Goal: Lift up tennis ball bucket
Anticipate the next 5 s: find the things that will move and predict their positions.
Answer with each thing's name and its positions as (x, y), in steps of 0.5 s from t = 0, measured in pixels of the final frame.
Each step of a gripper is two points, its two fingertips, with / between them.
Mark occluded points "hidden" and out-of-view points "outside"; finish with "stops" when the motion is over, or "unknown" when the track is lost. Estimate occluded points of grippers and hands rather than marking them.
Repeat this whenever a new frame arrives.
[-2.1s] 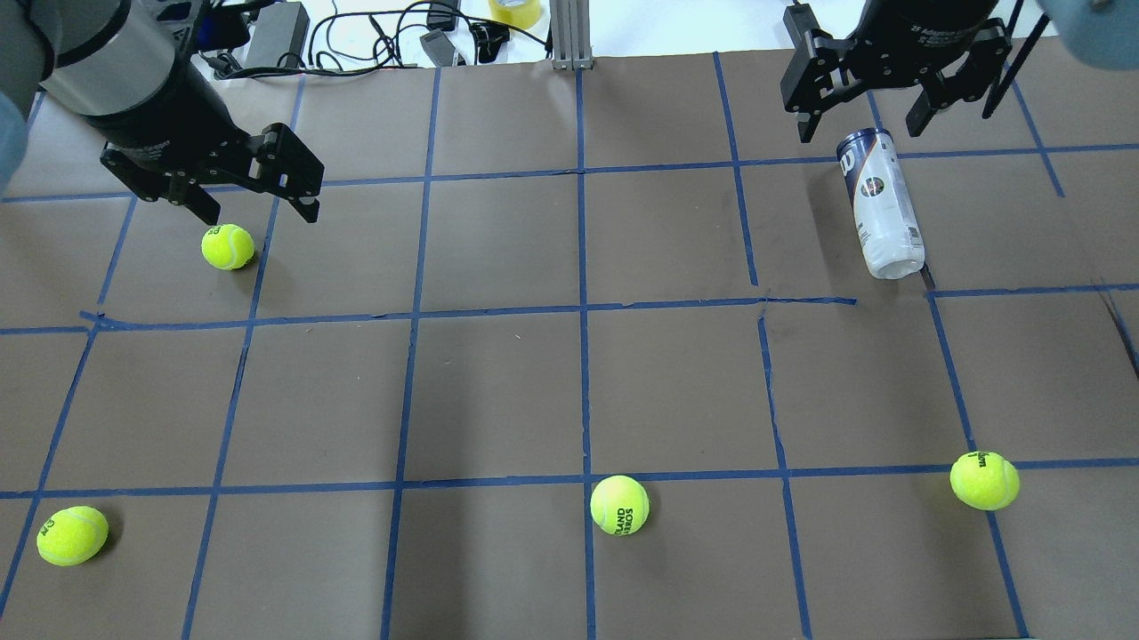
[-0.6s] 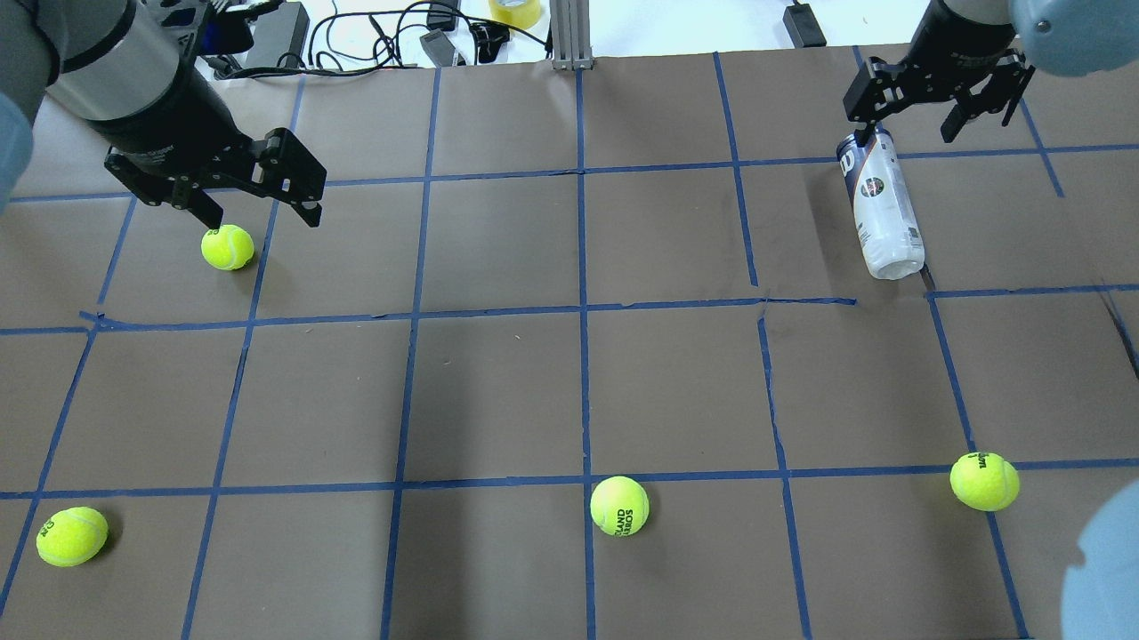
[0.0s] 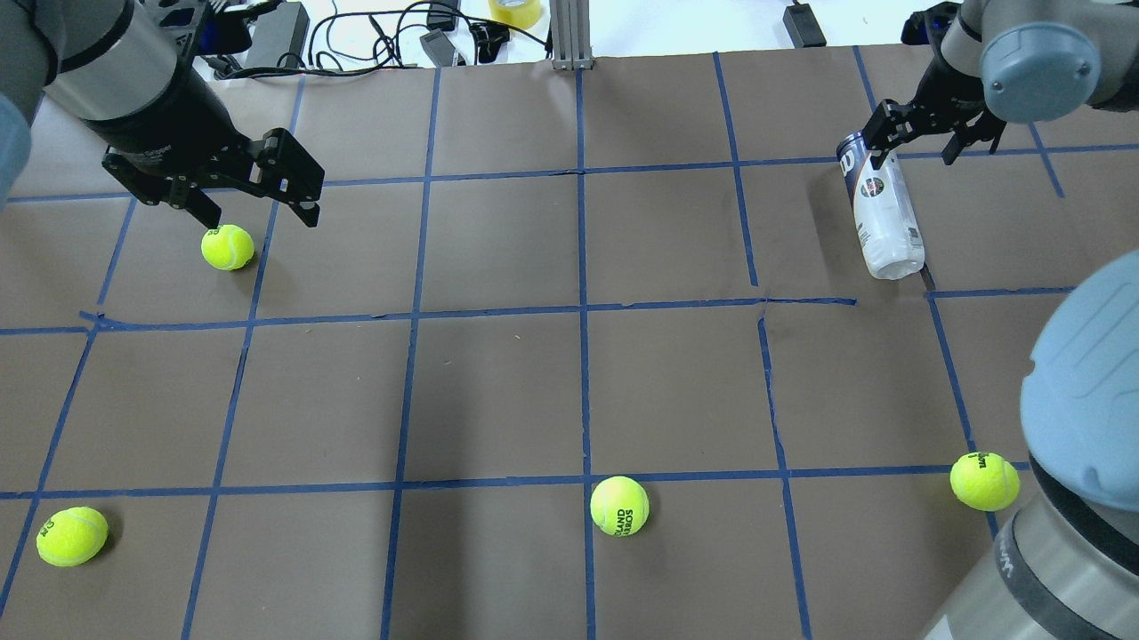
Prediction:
white and navy tennis ball can: (881, 203) (881, 203) (881, 203) (881, 203) (881, 203) (881, 203) (870, 195) (809, 178) (706, 188) (623, 199) (542, 232)
robot's left gripper: (222, 221)/(312, 218) (221, 222)/(311, 219) (222, 222)/(312, 219) (225, 227)/(314, 224) (226, 227)/(315, 224) (226, 227)/(315, 224) (226, 227)/(315, 224) (226, 228)/(315, 225) (225, 229)/(314, 226) (209, 226)/(299, 221) (187, 223)/(277, 214)
robot's right gripper: (879, 162)/(946, 157) (865, 176)/(927, 171) (855, 195)/(915, 190) (850, 207)/(908, 202) (848, 212)/(906, 207) (849, 214)/(903, 209) (849, 207)/(892, 202) (780, 195)/(822, 180) (681, 216)/(710, 186) (614, 227)/(627, 186) (544, 265)/(543, 220)

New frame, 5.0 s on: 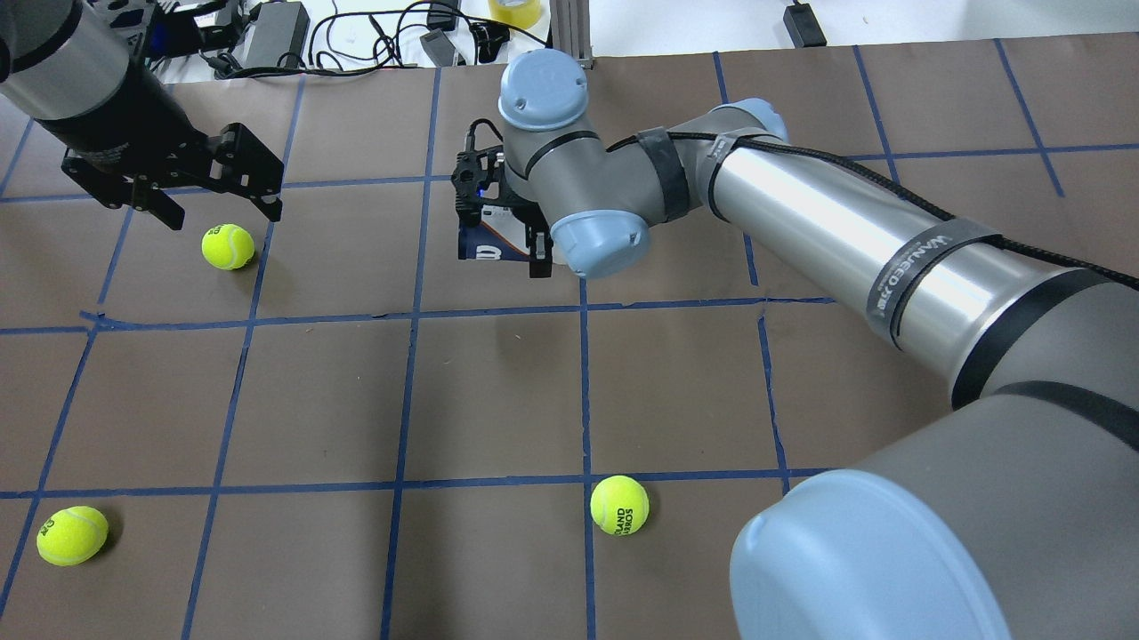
white and navy tennis ball can: (539, 233) (514, 265) (508, 277) stops
robot's left gripper: (186, 223)/(276, 214) (172, 223)/(262, 212) (175, 226)/(264, 215) (178, 227)/(267, 216) (178, 227)/(267, 216) (180, 227)/(269, 216) (185, 227)/(273, 217) (236, 242)/(313, 231) (326, 253)/(386, 236) (370, 264)/(422, 245) (387, 274)/(435, 255)
robot's right gripper: (542, 266)/(541, 221) (515, 300)/(510, 256) (511, 307)/(507, 263) (511, 311)/(506, 262) (511, 313)/(506, 257) (516, 277)/(520, 217) (560, 224)/(578, 159) (689, 176)/(726, 109) (773, 142)/(842, 89) (798, 153)/(888, 120) (779, 159)/(876, 145)

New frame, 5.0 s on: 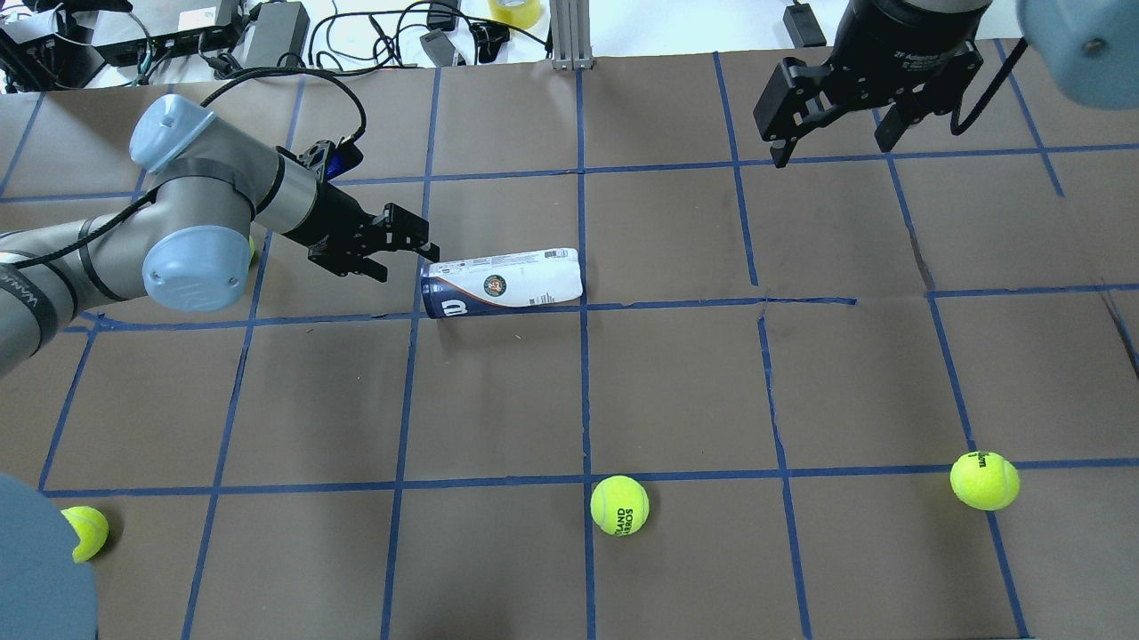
white and navy tennis ball can: (502, 283) (502, 283) (502, 283) (495, 271) (480, 246) (466, 222) (449, 211) (429, 217) (442, 219) (452, 216) (455, 215)
robot's left gripper: (388, 274)/(436, 255) (406, 280)/(451, 258) (424, 285)/(466, 264) (441, 285)/(467, 272) (443, 256)/(451, 250) (429, 193)/(430, 192) (427, 169)/(427, 169) (427, 177)/(427, 177) (446, 181)/(446, 181) (434, 178)/(480, 177) (400, 160)/(477, 159)
robot's right gripper: (779, 159)/(876, 145) (783, 156)/(883, 153) (792, 157)/(893, 156) stops

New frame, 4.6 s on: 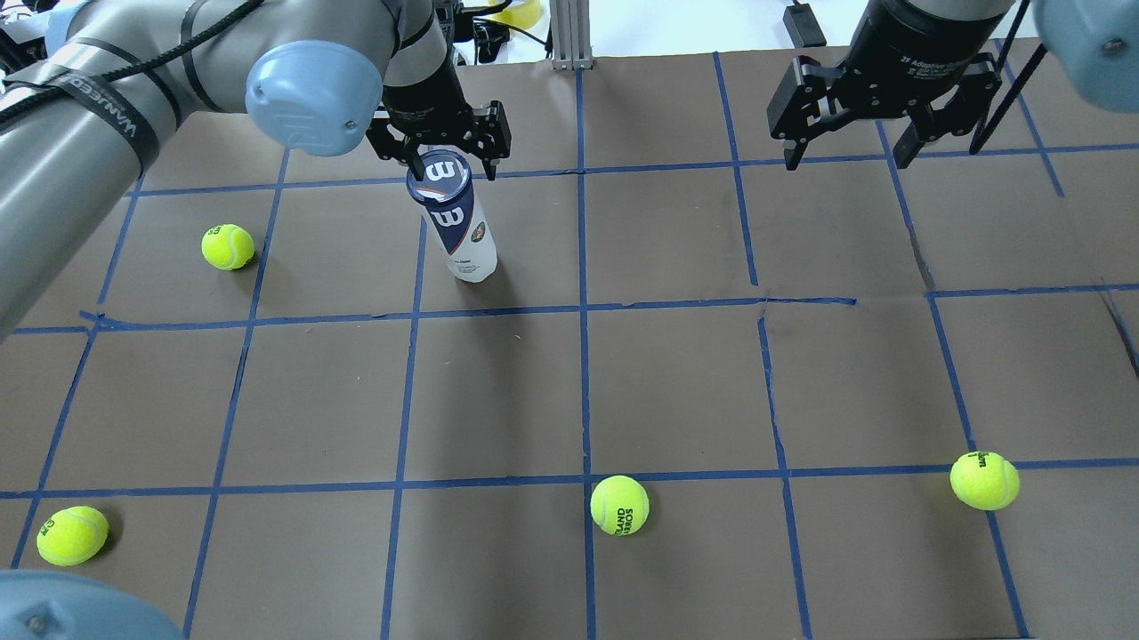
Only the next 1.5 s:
robot's left gripper: (427, 176)/(483, 174) (392, 155)/(470, 154) (305, 146)/(388, 141) (213, 167)/(301, 162)

